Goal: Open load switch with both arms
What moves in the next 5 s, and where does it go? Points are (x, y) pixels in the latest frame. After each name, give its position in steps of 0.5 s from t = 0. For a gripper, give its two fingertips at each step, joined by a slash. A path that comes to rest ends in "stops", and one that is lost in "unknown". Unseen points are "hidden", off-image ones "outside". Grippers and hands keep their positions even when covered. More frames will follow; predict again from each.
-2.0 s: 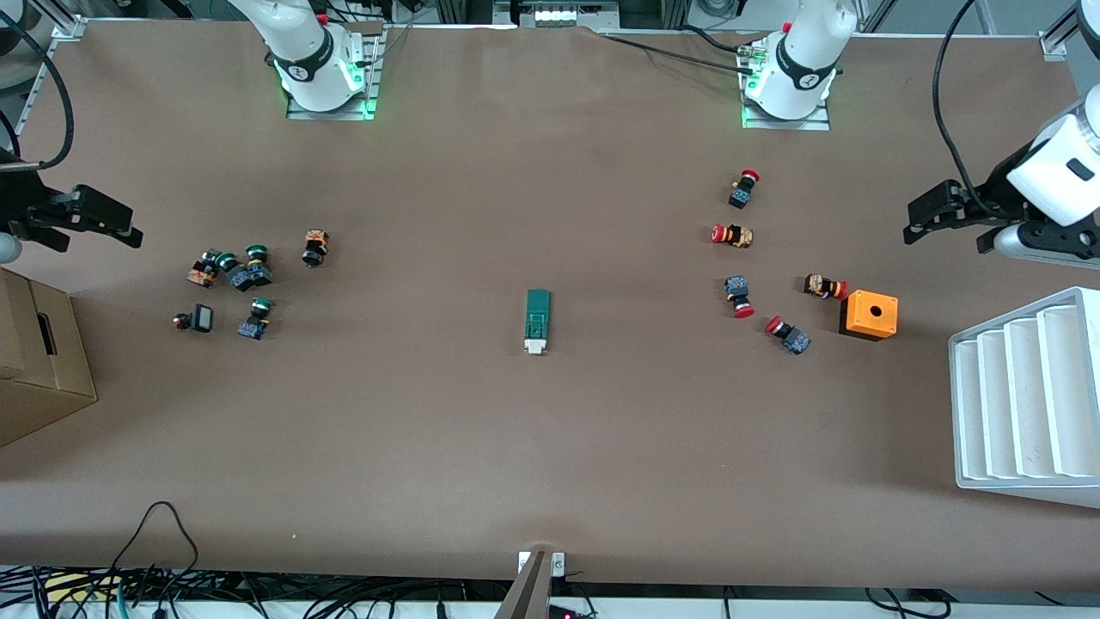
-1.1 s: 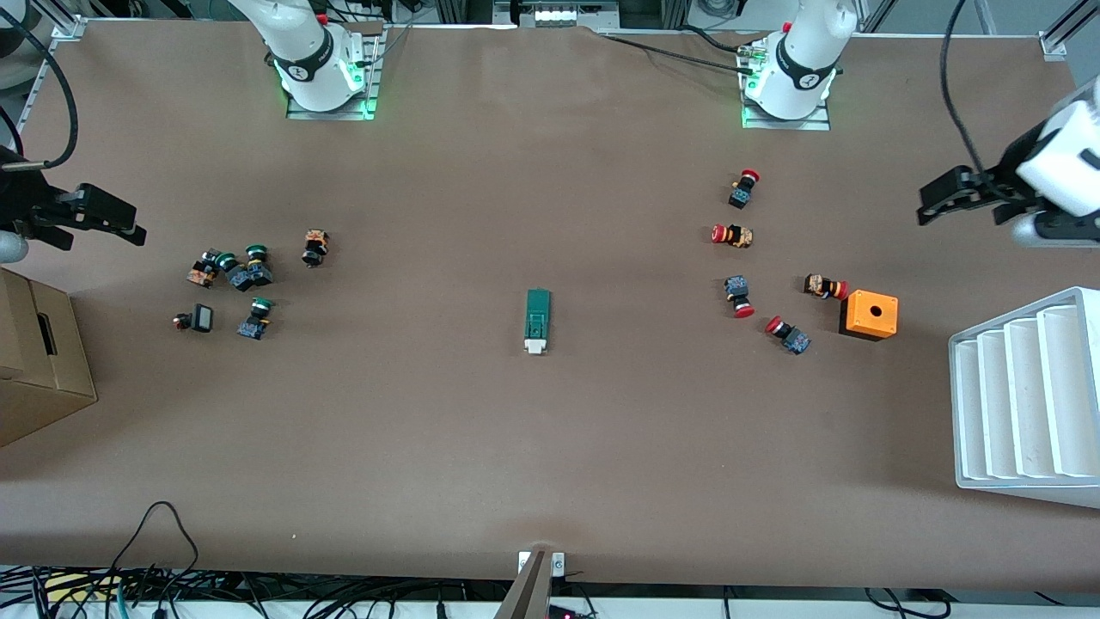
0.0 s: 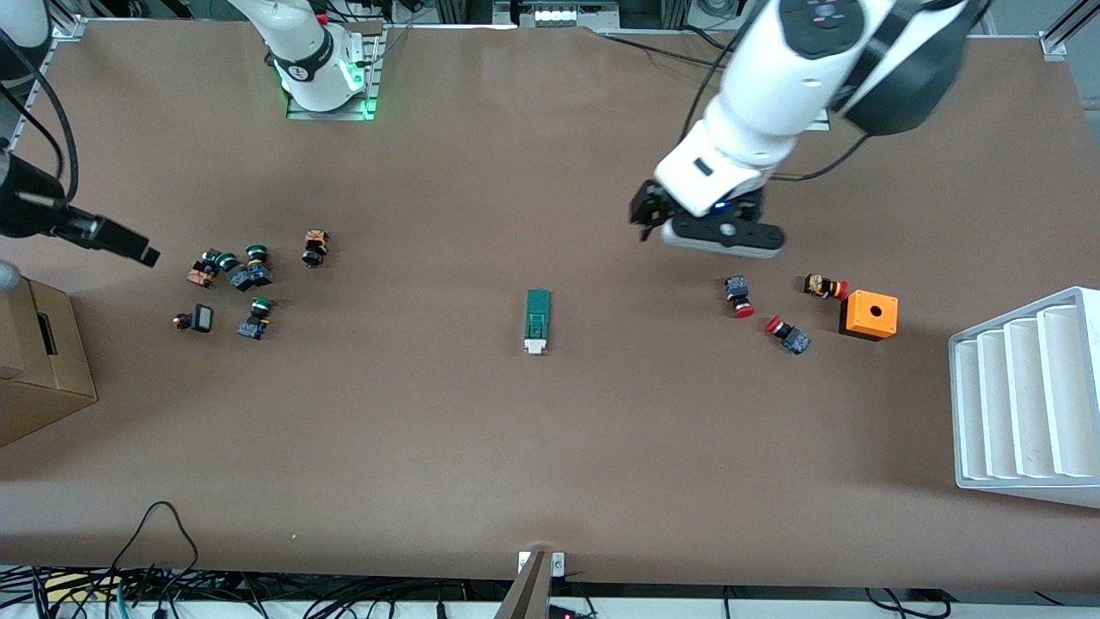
robot's left gripper: (647, 235)/(709, 244) (573, 276)/(631, 277) (529, 294)/(580, 289) (508, 292)/(555, 294) (512, 295)/(557, 300) (517, 303)/(561, 307) (518, 301)/(561, 305) (516, 296)/(559, 300) (526, 303)/(549, 305) stops
robot's right gripper: (94, 244)/(152, 260) (149, 263)/(201, 291) (143, 262)/(184, 289) (206, 278)/(248, 301) (299, 321)/(328, 362) (395, 343)/(414, 389) (457, 344)/(470, 390) (512, 334)/(521, 373) (522, 336)/(528, 367) (530, 337)/(536, 366) (533, 337)/(536, 364)

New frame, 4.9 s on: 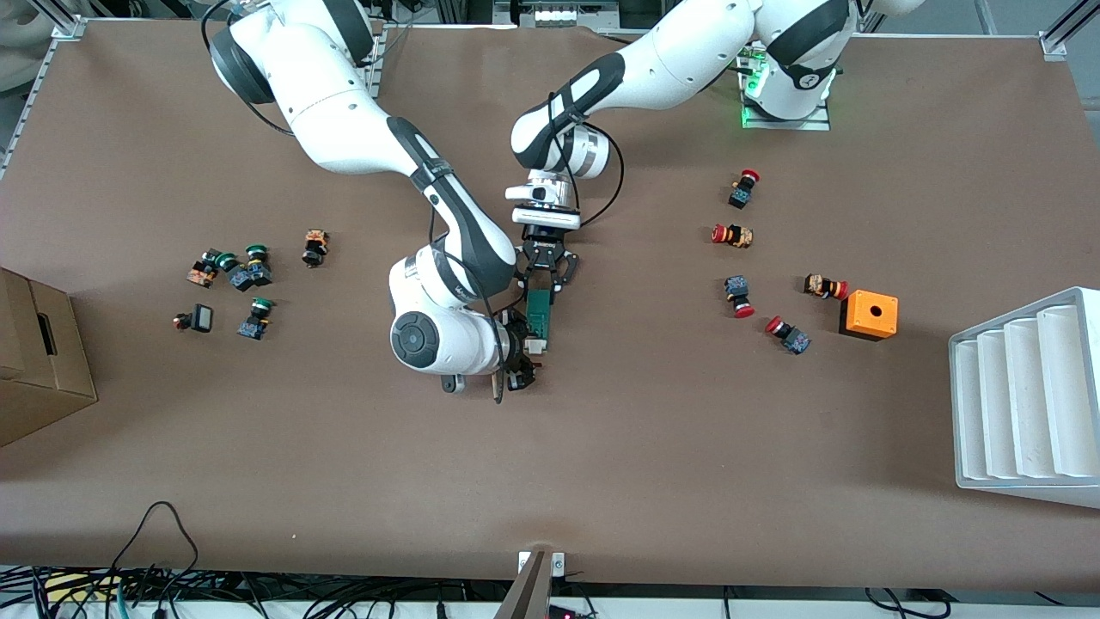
robot's right gripper: (532, 337)/(536, 365) (536, 335)/(539, 361) (539, 332)/(541, 356) (540, 337)/(541, 351) (540, 336)/(541, 350) (540, 332)/(541, 341) (539, 319)/(541, 328) (540, 312)/(541, 321) (540, 301)/(542, 310) stops

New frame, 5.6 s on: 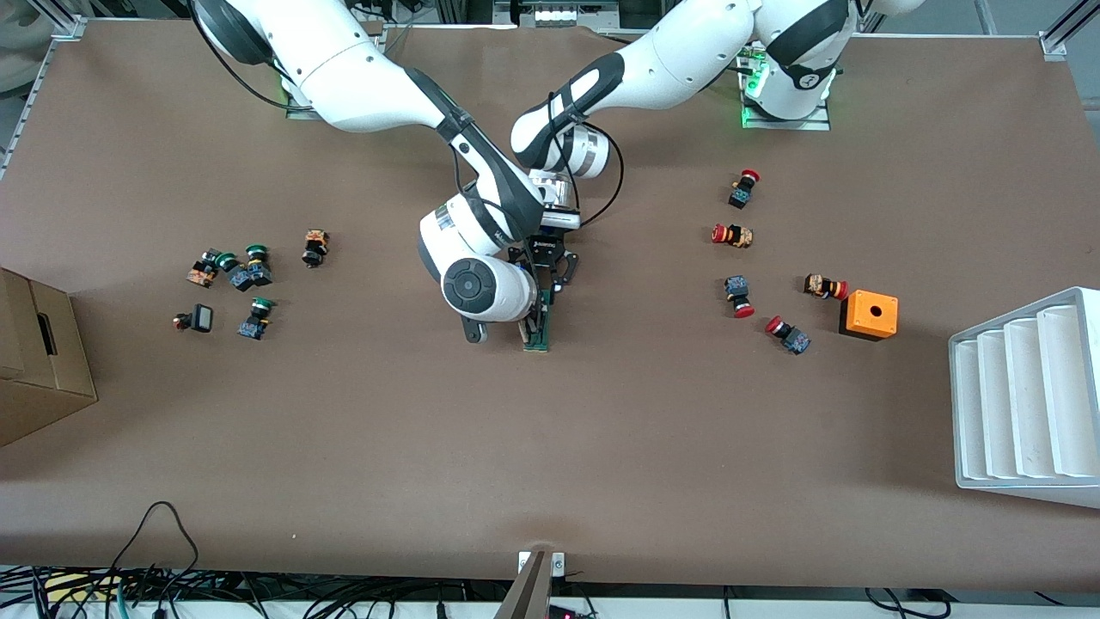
robot's left gripper: (526, 303)/(549, 305) (527, 303)/(549, 305) (527, 303)/(549, 305) (523, 301)/(555, 304) (523, 302)/(567, 303) (519, 296)/(568, 295) (571, 306)/(625, 304) (684, 300)/(747, 297) (801, 307)/(865, 312) (906, 306)/(966, 312) (932, 311)/(1000, 313)
robot's right gripper: (537, 295)/(539, 304) (534, 298)/(537, 312) (439, 288)/(462, 334) (297, 270)/(339, 300) (162, 263)/(218, 272) (128, 266)/(188, 267) (124, 267)/(185, 268) (106, 270)/(170, 271) (97, 272)/(164, 270) (85, 282)/(155, 274) (82, 282)/(152, 274)

